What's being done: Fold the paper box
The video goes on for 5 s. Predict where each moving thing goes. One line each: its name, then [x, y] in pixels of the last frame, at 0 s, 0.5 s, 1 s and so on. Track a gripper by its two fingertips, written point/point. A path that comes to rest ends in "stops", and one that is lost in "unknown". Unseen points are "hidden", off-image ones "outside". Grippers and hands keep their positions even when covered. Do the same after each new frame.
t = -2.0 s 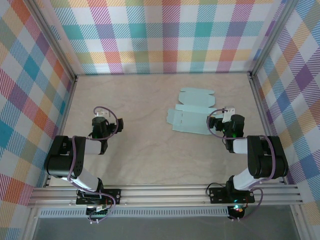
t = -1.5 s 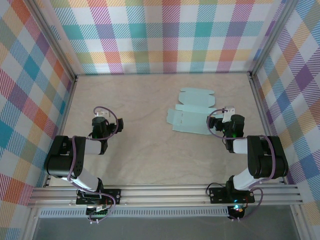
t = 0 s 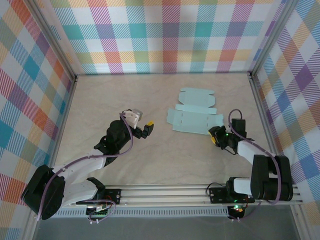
light blue paper box: [195, 112] [195, 112] [194, 109] [171, 114] [156, 122] [155, 124] [155, 125] [153, 132] [153, 139] stops
robot's left gripper: [135, 112]/[151, 121] [135, 113]/[152, 121] [136, 113]/[152, 122] [127, 115]/[144, 121] [122, 117]/[140, 121] [130, 113]/[143, 110] [141, 116]/[147, 114] [135, 127]/[140, 123] [136, 135]/[140, 129] [135, 136]/[139, 129] [128, 129]/[141, 119]
robot's right gripper: [209, 132]/[211, 137] [208, 131]/[209, 135] [208, 128]/[208, 128] [195, 121]/[195, 121] [178, 122]/[181, 124] [183, 129]/[192, 136] [177, 131]/[184, 139] [172, 133]/[176, 136] [171, 134]/[173, 137] [170, 143]/[170, 144] [173, 133]/[173, 133]

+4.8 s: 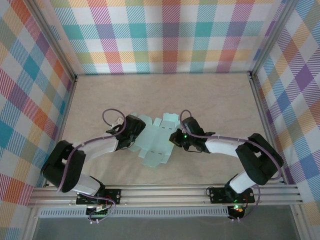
light blue paper box: [153, 139] [157, 139] [162, 139] [163, 138] [163, 137] [163, 136] [163, 136] [163, 136] [164, 136] [166, 132] [165, 132]
robot's left gripper: [129, 137]/[140, 124] [135, 125]/[150, 120] [143, 140]/[152, 138] [144, 139]/[152, 136] [144, 138]/[152, 135] [143, 137]/[151, 134] [142, 137]/[151, 133] [142, 137]/[151, 133] [140, 137]/[151, 133] [150, 114]/[164, 114] [152, 107]/[164, 107]
robot's right gripper: [170, 139]/[171, 139] [176, 132]/[176, 132] [178, 131]/[180, 131] [183, 131]/[187, 131] [186, 131]/[186, 131] [188, 131]/[191, 131] [188, 132]/[192, 133] [188, 132]/[189, 132] [189, 131]/[189, 131] [188, 122]/[188, 122] [189, 122]/[189, 122]

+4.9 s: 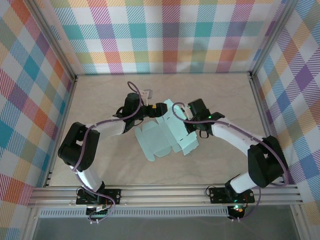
light blue paper box: [166, 132] [162, 133] [158, 133] [158, 130] [158, 138] [157, 141] [157, 142] [157, 140] [157, 140] [156, 138] [154, 134]
robot's left gripper: [155, 106]/[166, 106] [141, 106]/[154, 105] [138, 108]/[151, 106] [136, 108]/[150, 108] [144, 105]/[154, 109] [154, 103]/[160, 106] [158, 105]/[161, 107] [160, 108]/[163, 110] [166, 114]/[169, 116] [168, 114]/[172, 115] [171, 113]/[175, 113]
robot's right gripper: [189, 122]/[189, 122] [185, 122]/[185, 122] [181, 123]/[181, 123] [181, 119]/[181, 119] [179, 128]/[179, 128] stops

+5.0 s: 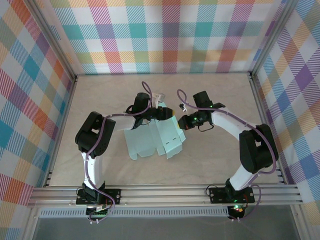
light blue paper box: [154, 134] [158, 134] [161, 133] [159, 134] [158, 135] [158, 136] [160, 137] stops
robot's left gripper: [171, 113]/[175, 113] [161, 109]/[166, 109] [140, 115]/[148, 115] [143, 116]/[150, 115] [144, 117]/[151, 118] [147, 119]/[152, 119] [149, 121]/[152, 121] [152, 122]/[155, 123] [155, 127]/[157, 128] [159, 131]/[163, 132] [161, 130]/[165, 132]
robot's right gripper: [178, 126]/[178, 126] [182, 125]/[182, 125] [185, 124]/[185, 124] [183, 123]/[183, 123] [181, 125]/[181, 125] [181, 126]/[181, 126] [183, 125]/[183, 125] stops

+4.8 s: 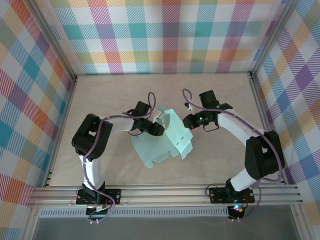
robot's left gripper: [161, 131]/[164, 132] [159, 130]/[163, 132] [160, 113]/[165, 117] [163, 111]/[166, 114] [168, 113]/[168, 114] [167, 116]/[167, 116] [168, 116]/[168, 116] [167, 116]/[167, 116] [167, 116]/[167, 116] [167, 116]/[167, 116] [163, 111]/[168, 117]

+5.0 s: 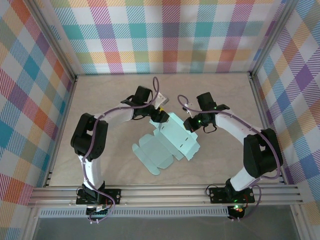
robot's left gripper: [163, 111]/[168, 117] [137, 98]/[151, 101] [129, 102]/[143, 100] [132, 106]/[143, 105] [135, 109]/[146, 109] [132, 107]/[140, 106] [145, 116]/[150, 116] [146, 124]/[150, 125] stops
robot's right gripper: [185, 126]/[185, 126] [185, 124]/[185, 124] [175, 126]/[176, 126] [174, 121]/[174, 121] [175, 122]/[175, 122] [174, 122]/[174, 122] [174, 121]/[174, 121] [173, 119]/[173, 119] stops

